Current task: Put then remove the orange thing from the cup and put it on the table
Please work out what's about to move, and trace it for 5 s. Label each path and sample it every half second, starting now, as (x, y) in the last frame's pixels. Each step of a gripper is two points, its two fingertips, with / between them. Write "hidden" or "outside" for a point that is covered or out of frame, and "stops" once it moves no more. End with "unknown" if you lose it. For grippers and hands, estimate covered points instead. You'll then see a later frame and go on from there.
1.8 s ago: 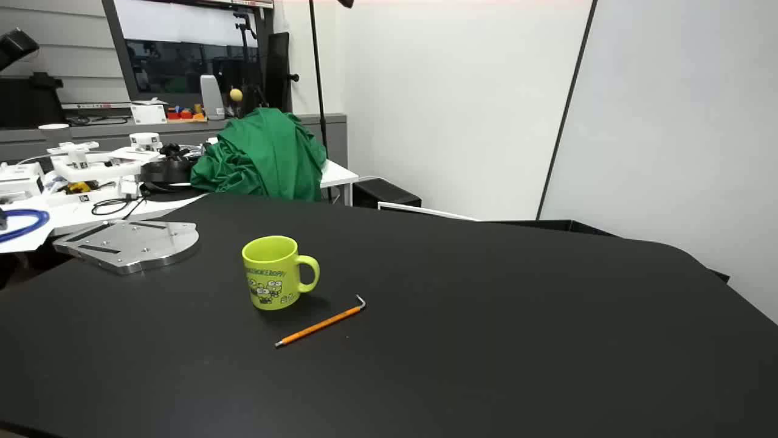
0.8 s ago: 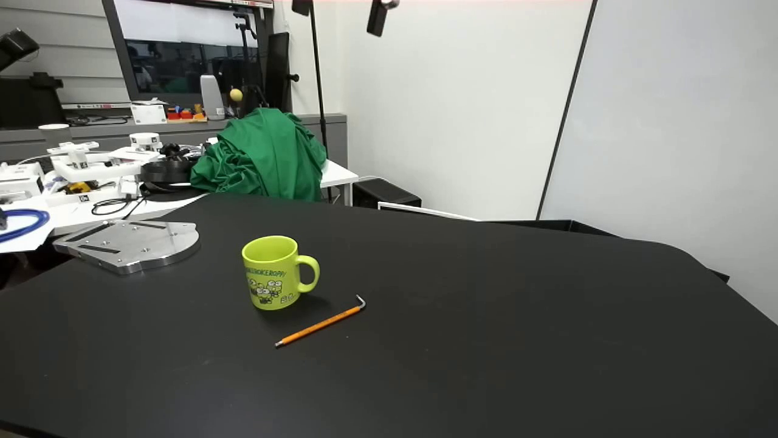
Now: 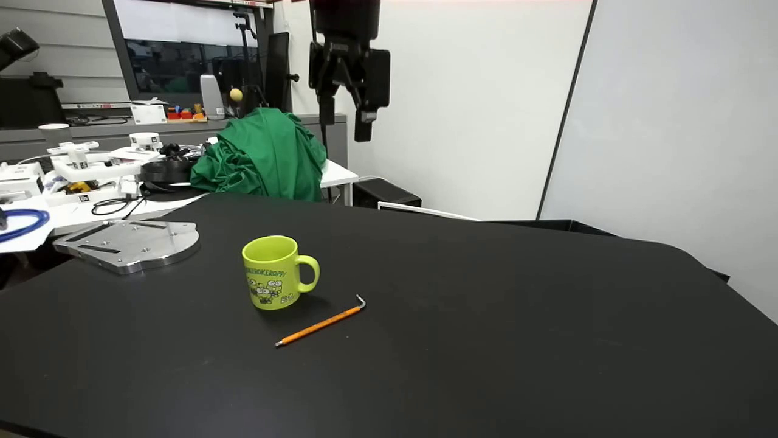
gripper: (362, 140)/(329, 125) (331, 199)/(304, 184) (314, 231)/(291, 211) (310, 236)/(288, 215) (312, 243)/(289, 222) (327, 281)/(305, 256) (328, 310)/(307, 283) (319, 327)/(297, 301) (318, 338)/(297, 311) (326, 337)/(305, 309) (326, 332)/(307, 308)

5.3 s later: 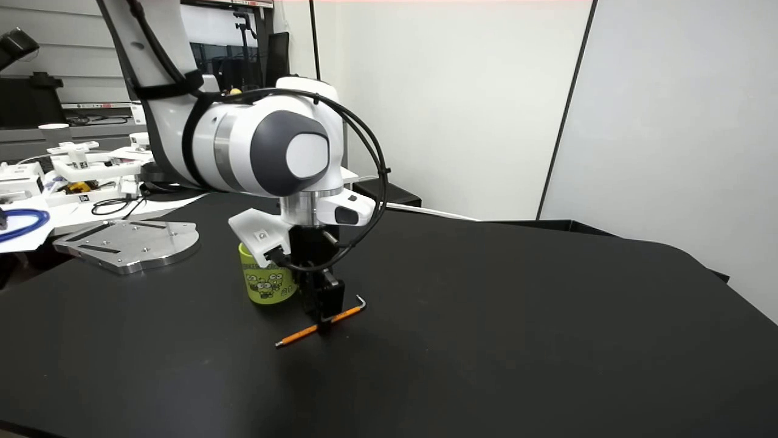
orange hex key: (322, 324) (321, 318) (322, 318) (322, 317) (322, 317) (322, 318) (322, 318) (324, 318) (327, 319) (323, 299) (318, 276)
gripper: (325, 328)/(311, 311) (325, 327)/(321, 322) (326, 325)/(326, 325) (331, 319)/(327, 315) (334, 323)/(318, 305) (332, 328)/(310, 301) (326, 330)/(311, 309) (322, 323)/(318, 316) (324, 321)/(322, 318) (326, 303)/(324, 301) (320, 277)/(318, 274)

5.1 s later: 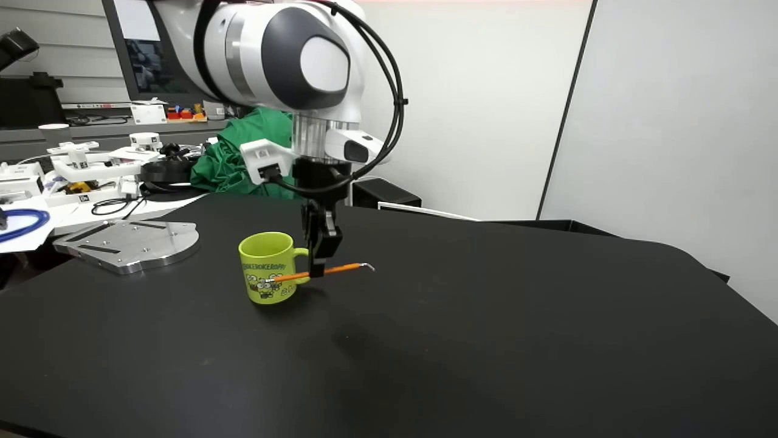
orange hex key: (317, 273) (297, 234) (266, 207) (247, 203) (247, 212) (252, 227) (259, 238) (262, 251) (264, 258) stops
gripper: (317, 274)/(315, 271) (296, 233)/(295, 230) (260, 206)/(261, 203) (243, 204)/(244, 201) (243, 211)/(245, 208) (244, 229)/(246, 226) (255, 235)/(257, 232) (257, 243)/(266, 224) (255, 247)/(268, 215) (241, 248)/(254, 217) (234, 248)/(242, 227)

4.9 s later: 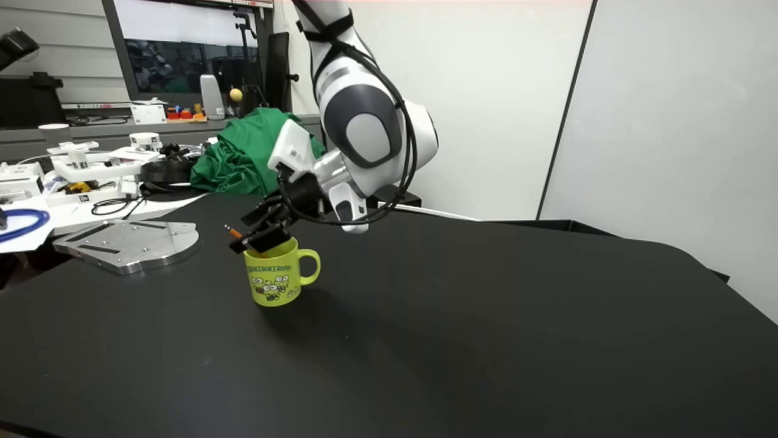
orange hex key: (264, 258) (264, 258) (265, 255) (264, 238) (266, 220) (271, 209) (292, 206) (337, 212) (363, 219) (375, 226) (375, 233)
gripper: (235, 249)/(245, 224) (236, 244)/(240, 235) (238, 240)/(239, 237) (236, 223)/(237, 220) (233, 197)/(234, 194) (232, 182)/(233, 179) (263, 204)/(263, 200) (308, 215)/(308, 212) (350, 226)/(349, 223) (366, 232)/(364, 229) (351, 244)/(350, 242)

